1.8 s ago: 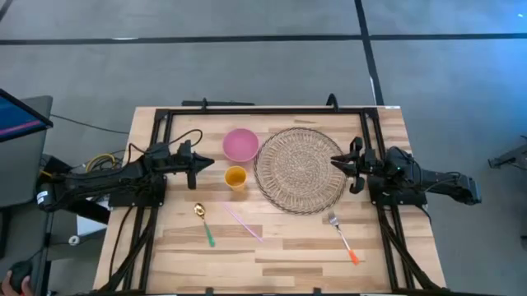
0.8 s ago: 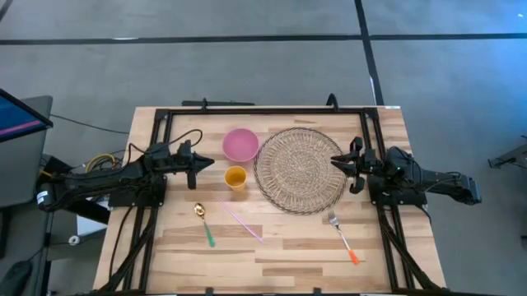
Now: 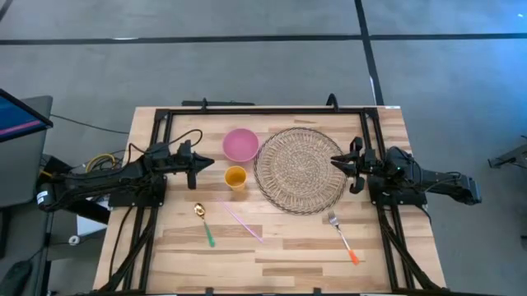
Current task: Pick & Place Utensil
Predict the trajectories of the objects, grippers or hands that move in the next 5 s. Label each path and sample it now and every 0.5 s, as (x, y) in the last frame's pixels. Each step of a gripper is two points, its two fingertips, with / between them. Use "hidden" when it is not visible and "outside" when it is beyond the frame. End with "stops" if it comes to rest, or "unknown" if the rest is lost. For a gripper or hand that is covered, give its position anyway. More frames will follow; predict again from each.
robot's left gripper: (214, 162)/(214, 162) (214, 162)/(214, 162) (214, 162)/(214, 162) (214, 162)/(214, 162) (214, 162)/(214, 162) (214, 162)/(214, 162) (214, 161)/(215, 161) (215, 159)/(215, 159) (210, 141)/(210, 141) (221, 138)/(223, 143) (249, 132)/(251, 138)
robot's right gripper: (331, 161)/(331, 158) (331, 161)/(331, 158) (331, 161)/(331, 158) (331, 161)/(331, 158) (331, 161)/(331, 158) (331, 161)/(331, 158) (331, 160)/(331, 157) (352, 144)/(353, 140) (333, 132)/(335, 129) (323, 132)/(325, 130) (322, 129)/(328, 124)

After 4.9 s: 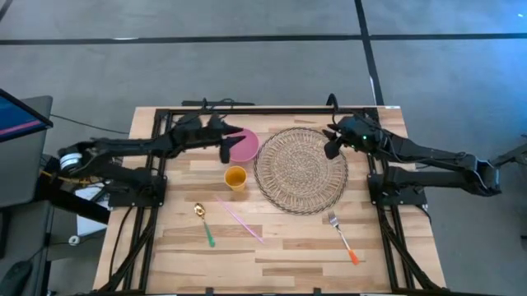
pink bowl: (240, 146) (240, 146) (240, 146) (241, 145) (243, 143) (241, 136) (238, 128) (253, 136) (280, 155) (292, 165) (294, 167)
robot's left gripper: (244, 130)/(246, 137) (240, 135)/(242, 141) (220, 149)/(221, 155) (226, 157)/(225, 163) (232, 153)/(231, 160) (232, 154)/(230, 160) (232, 149)/(232, 150) (247, 149)/(247, 149) (278, 175)/(278, 176) (284, 183)/(284, 184) (285, 182)/(284, 185)

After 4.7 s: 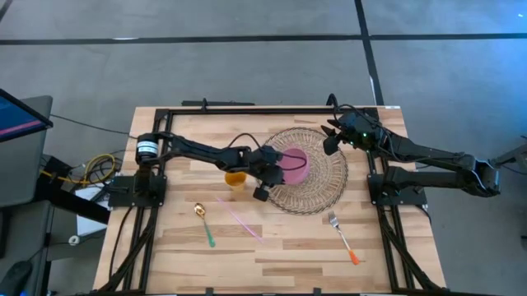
yellow cup: (236, 178) (236, 178) (236, 178) (236, 178) (236, 178) (236, 178) (236, 178) (236, 178) (237, 178) (239, 173) (245, 162)
robot's left gripper: (284, 183)/(284, 184) (286, 180)/(284, 185) (286, 174)/(284, 181) (262, 159)/(261, 166) (233, 151)/(234, 157) (226, 157)/(228, 164) stops
robot's right gripper: (321, 126)/(327, 121) (321, 126)/(327, 121) (321, 126)/(327, 121) (318, 127)/(323, 121) (299, 134)/(302, 127) (268, 150)/(269, 142) (247, 180)/(245, 171) (244, 187)/(241, 179) (247, 188)/(245, 183) (246, 182)/(245, 182) (250, 169)/(249, 169)

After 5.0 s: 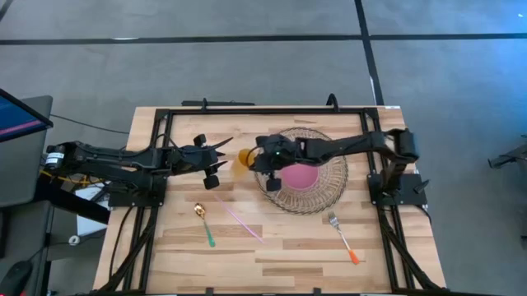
yellow cup: (245, 162) (269, 154) (293, 147) (315, 140) (324, 140) (328, 146) (328, 146) hidden (328, 146) stops
robot's right gripper: (250, 169)/(249, 169) (286, 142)/(286, 142) (310, 144)/(310, 144) (315, 145)/(315, 145) (320, 144)/(320, 143) (324, 149)/(324, 149) (322, 151)/(324, 148) (318, 150)/(321, 145) (313, 163)/(316, 159) (305, 182)/(308, 177) (286, 191)/(287, 185)

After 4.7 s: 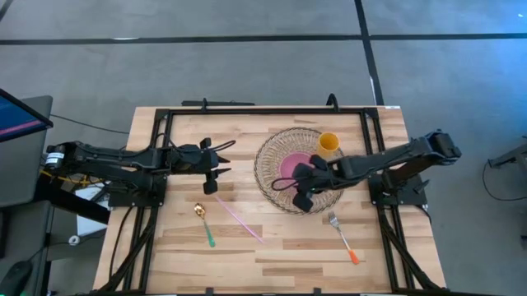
fork with orange handle: (343, 238) (343, 238) (343, 238) (343, 238) (343, 238) (340, 234) (330, 228) (319, 213) (310, 194) (306, 184) (304, 183)
robot's left gripper: (230, 162)/(230, 168) (230, 162)/(230, 168) (230, 162)/(230, 168) (233, 159)/(233, 166) (236, 155)/(237, 162) stops
robot's right gripper: (294, 187)/(296, 181) (287, 189)/(289, 184) (309, 205)/(313, 201) (339, 235)/(344, 231) (342, 240)/(347, 238) (341, 239)/(343, 237) (329, 233)/(330, 233) (313, 214)/(313, 214) (310, 196)/(310, 196) (307, 185)/(307, 185) (303, 185)/(303, 185)

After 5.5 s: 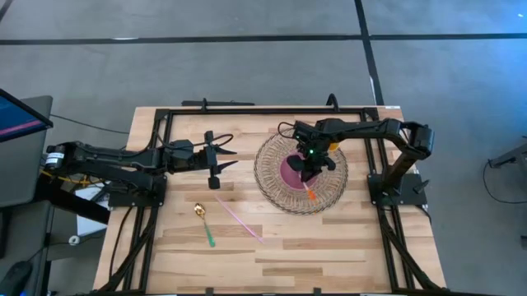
robot's left gripper: (237, 154)/(237, 160) (237, 154)/(237, 160) (237, 154)/(237, 160) (237, 154)/(238, 160) (238, 158)/(240, 163) (243, 160)/(245, 165) (237, 177)/(239, 181) (207, 211)/(212, 212) (198, 222)/(203, 223) (197, 221)/(202, 222) (204, 222)/(208, 223)
robot's right gripper: (302, 181)/(304, 181) (300, 181)/(303, 180) (289, 171)/(292, 171) (287, 159)/(289, 157) (290, 136)/(291, 132) (285, 137)/(285, 133) (284, 128)/(284, 124) (280, 122)/(281, 118) stops

